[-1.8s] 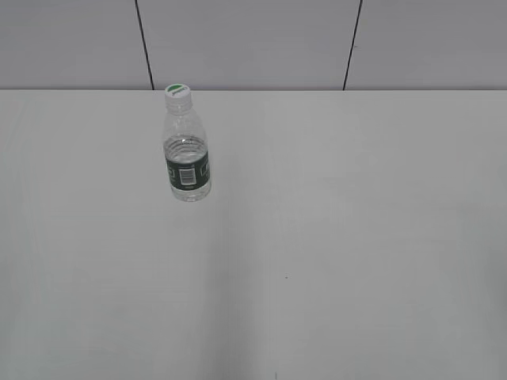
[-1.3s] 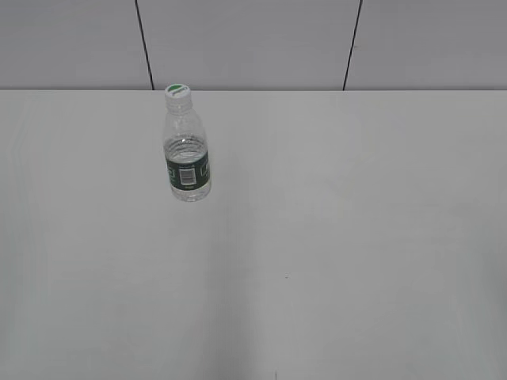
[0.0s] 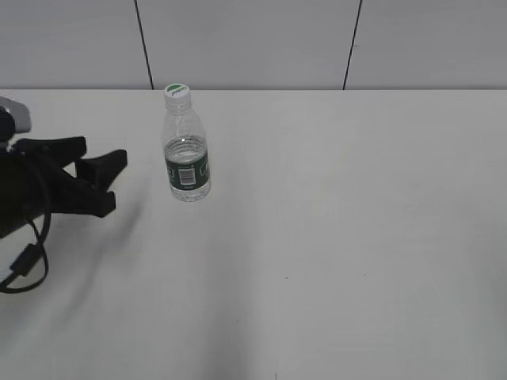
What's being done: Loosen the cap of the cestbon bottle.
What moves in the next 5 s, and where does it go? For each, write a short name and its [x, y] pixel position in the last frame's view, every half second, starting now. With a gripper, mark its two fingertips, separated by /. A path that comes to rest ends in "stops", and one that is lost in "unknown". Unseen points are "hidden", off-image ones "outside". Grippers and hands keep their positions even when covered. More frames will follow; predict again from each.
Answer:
clear water bottle with green label: [186, 146] [186, 146] [186, 146] [186, 146] [186, 146] [193, 150] [205, 156] [238, 164] [275, 172] stops
white and green bottle cap: [177, 93] [177, 93] [177, 93] [177, 93] [177, 93] [185, 97] [198, 103] [237, 111] [280, 120] stops
robot's left gripper: [95, 140]/[122, 149] [150, 158]/[171, 170] [144, 144]/[172, 157] [166, 149]/[192, 165] [190, 151]/[212, 167] [202, 160]/[224, 175] [211, 164]/[226, 177] [285, 187]/[298, 207] [286, 184]/[302, 201] stops
robot's right gripper: outside outside outside outside outside outside outside outside [493, 125]/outside [342, 93]/[378, 98] [264, 81]/[299, 86]

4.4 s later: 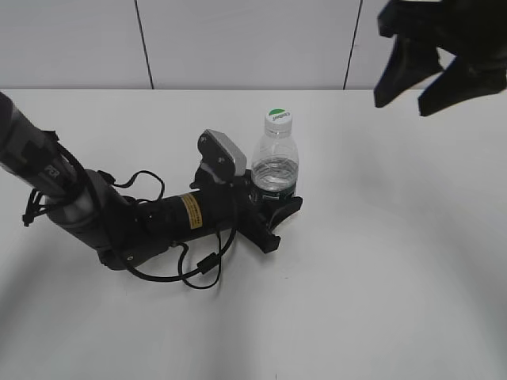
white and green bottle cap: [278, 120] [278, 120] [278, 119] [279, 119] [281, 119] [281, 119] [280, 119] [280, 117] [279, 109] [275, 91] hidden
robot's right gripper: [375, 103]/[413, 109] [278, 77]/[313, 81] [258, 96]/[293, 100] [263, 123]/[298, 127] [266, 123]/[292, 127] [268, 128]/[290, 122] [274, 133]/[283, 117] [284, 133]/[277, 114] [288, 129]/[273, 111] [283, 103]/[271, 84] [346, 54]/[361, 43]

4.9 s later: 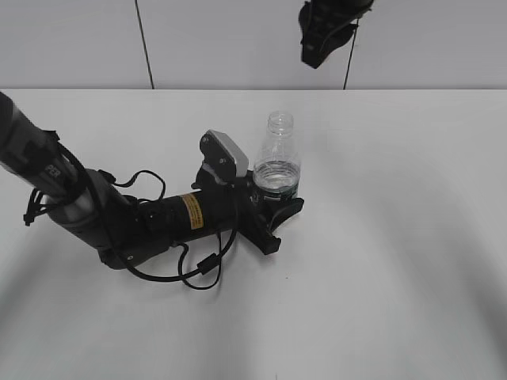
robot's left gripper: [290, 187]/[305, 204] [290, 187]/[305, 204] [290, 187]/[305, 204] [290, 187]/[305, 204] [290, 187]/[305, 204] [289, 186]/[307, 206] [285, 179]/[307, 203] [288, 116]/[314, 143] [270, 34]/[303, 60] outside outside/[28, 91]
robot's right gripper: [316, 63]/[325, 46] [412, 103]/[432, 101] [430, 207]/[451, 206] [438, 228]/[459, 228] [429, 225]/[464, 226] [422, 225]/[458, 228] [422, 225]/[458, 228] [424, 232]/[460, 236] [439, 184]/[478, 188] [463, 140]/[505, 145] [478, 137]/outside

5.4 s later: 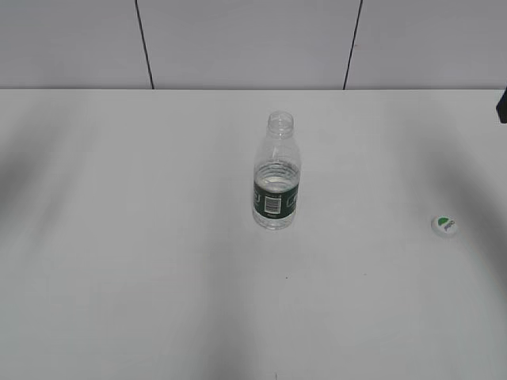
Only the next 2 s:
robot's right gripper: [503, 119]/outside outside outside stops

